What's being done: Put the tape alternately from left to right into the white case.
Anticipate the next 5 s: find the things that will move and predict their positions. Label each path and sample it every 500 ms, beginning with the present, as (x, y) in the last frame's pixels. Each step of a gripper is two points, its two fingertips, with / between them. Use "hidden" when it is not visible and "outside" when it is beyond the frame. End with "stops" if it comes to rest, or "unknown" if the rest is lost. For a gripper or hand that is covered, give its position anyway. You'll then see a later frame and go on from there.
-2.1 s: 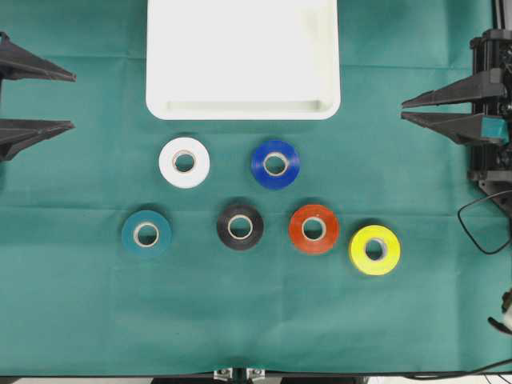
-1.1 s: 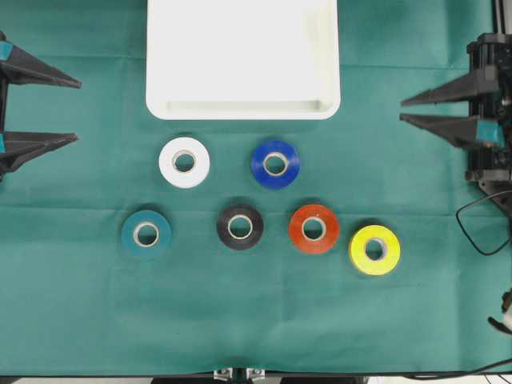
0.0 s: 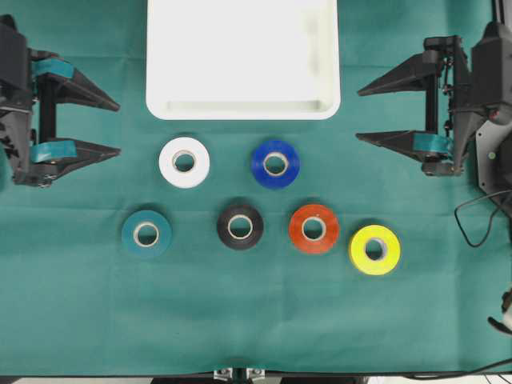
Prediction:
red tape roll: (314, 229) (314, 229) (314, 229) (314, 229) (314, 229) (314, 229) (314, 229) (314, 229) (314, 229) (310, 227) (300, 207)
robot's left gripper: (118, 108)/(119, 152) (135, 114)/(137, 157) (135, 114)/(137, 156) (135, 114)/(137, 156) (135, 114)/(137, 157) (134, 115)/(136, 157) stops
robot's right gripper: (361, 140)/(364, 89) (352, 145)/(355, 96) (352, 145)/(355, 96) (354, 176)/(353, 127) (348, 194)/(346, 147) (333, 210)/(332, 165) (320, 226)/(322, 183) (315, 230)/(318, 188) (309, 231)/(313, 191) (307, 218)/(308, 204) (303, 216)/(303, 201)

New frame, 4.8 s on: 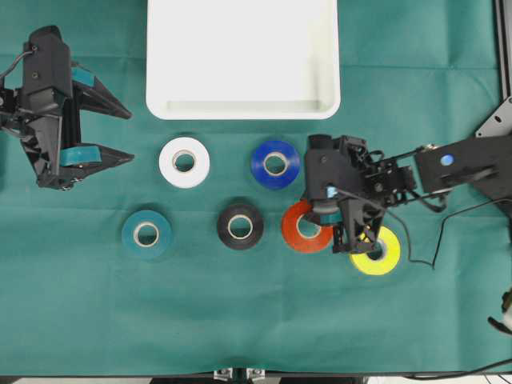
red tape roll: (307, 226) (286, 169) (264, 112) (250, 78) (247, 76) (244, 79) (240, 81) stops
robot's left gripper: (130, 116)/(133, 158) (129, 117)/(132, 159) (130, 117)/(133, 158) (127, 118)/(130, 159) (127, 118)/(129, 159) (127, 118)/(129, 159) (127, 118)/(129, 159) (126, 119)/(129, 160) (126, 118)/(129, 159) (126, 118)/(128, 159) (124, 146)/(126, 185)
robot's right gripper: (304, 217)/(305, 203) (296, 186)/(297, 171) (263, 89)/(268, 76) (246, 63)/(251, 49) (244, 63)/(249, 50) (240, 66)/(249, 46) (237, 73)/(251, 39) (248, 93)/(259, 55) (264, 133)/(268, 92) (283, 160)/(282, 119) (282, 160)/(282, 119)

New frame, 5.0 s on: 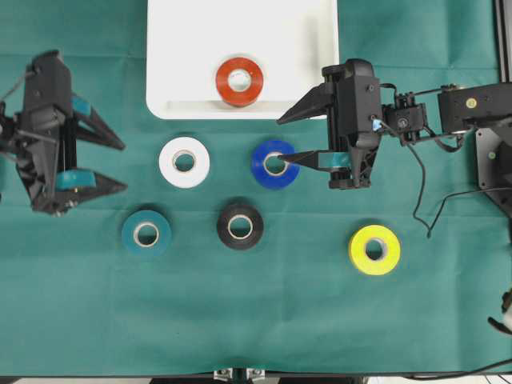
teal tape roll: (146, 234) (146, 234) (146, 234) (146, 234) (146, 234) (146, 234) (146, 236) (145, 238) (154, 208) (164, 131) (173, 74)
robot's left gripper: (124, 146)/(126, 185) (135, 174)/(137, 212) (142, 195)/(144, 233) (148, 201)/(150, 239) (142, 200)/(146, 237) (146, 211)/(147, 226) (147, 217)/(147, 221) (150, 219)/(150, 223) (157, 201)/(158, 205) (165, 112)/(166, 116) (170, 48)/(171, 52)

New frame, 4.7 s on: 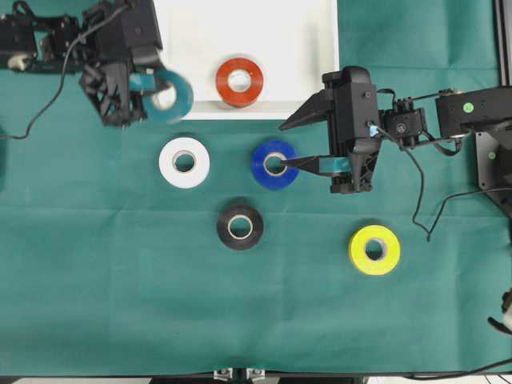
teal tape roll: (166, 97) (177, 61) (188, 30) (196, 23) (201, 25) stops
robot's left gripper: (166, 80)/(167, 84) (174, 33)/(175, 37) (190, 12)/(191, 16) (192, 1)/(196, 16) outside/(196, 29) (183, 6)/(191, 46) (187, 64)/(186, 107) (184, 113)/(182, 155) (179, 117)/(177, 158) stops
robot's right gripper: (285, 165)/(285, 125) (285, 165)/(285, 125) (285, 166)/(285, 125) (288, 166)/(288, 126) (288, 166)/(288, 126) (288, 166)/(288, 126) (288, 167)/(288, 126) (288, 166)/(288, 126) (289, 176)/(288, 135) (289, 185)/(289, 147) (281, 191)/(281, 154)

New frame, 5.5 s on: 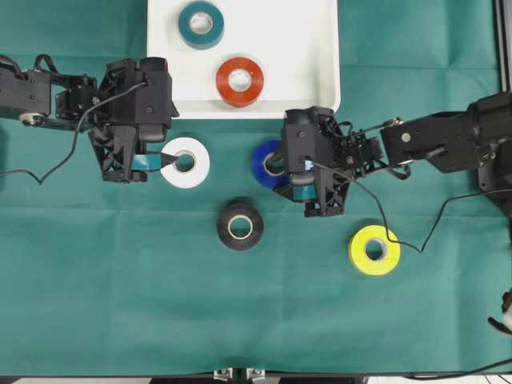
blue tape roll: (275, 164) (275, 164) (274, 158) (271, 154) (278, 135) (287, 102) (295, 71) (294, 74) (292, 80) stops
robot's left gripper: (178, 117)/(176, 159) (178, 117)/(176, 159) (178, 117)/(176, 159) (178, 117)/(175, 158) (177, 117)/(175, 159) (177, 117)/(175, 159) (176, 118)/(174, 159) (177, 118)/(175, 159) (177, 117)/(175, 159) (177, 118)/(175, 159) (176, 131)/(173, 172)
robot's right gripper: (276, 193)/(276, 157) (271, 193)/(273, 158) (271, 183)/(271, 167) (266, 184)/(266, 167) (272, 173)/(272, 155) (283, 122)/(286, 105) (287, 98)/(292, 82) (287, 98)/(292, 83) (283, 110)/(294, 71) (283, 110)/(294, 72) (279, 125)/(287, 86)

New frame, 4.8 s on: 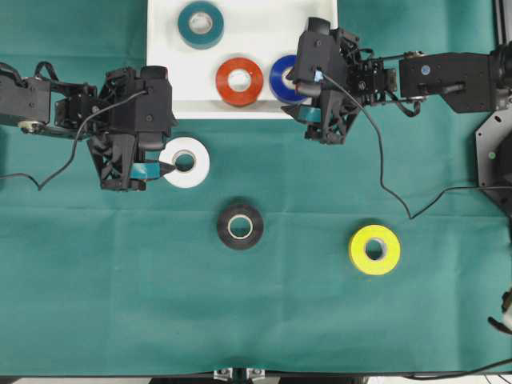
white tape roll: (184, 162) (184, 162) (184, 162) (184, 162) (184, 162) (184, 162) (184, 162) (184, 162) (182, 160) (178, 131) (175, 103)
robot's left gripper: (176, 125)/(174, 166) (173, 148)/(170, 189) (171, 159)/(167, 200) (167, 172)/(164, 212) (183, 177)/(180, 216) (188, 157)/(187, 196) (189, 160)/(187, 197) (191, 162)/(190, 194) (188, 174)/(187, 178) (181, 164)/(181, 169) (182, 118)/(182, 123)
robot's right gripper: (282, 114)/(292, 76) (277, 148)/(282, 107) (278, 166)/(280, 124) (278, 166)/(280, 124) (278, 167)/(280, 126) stops

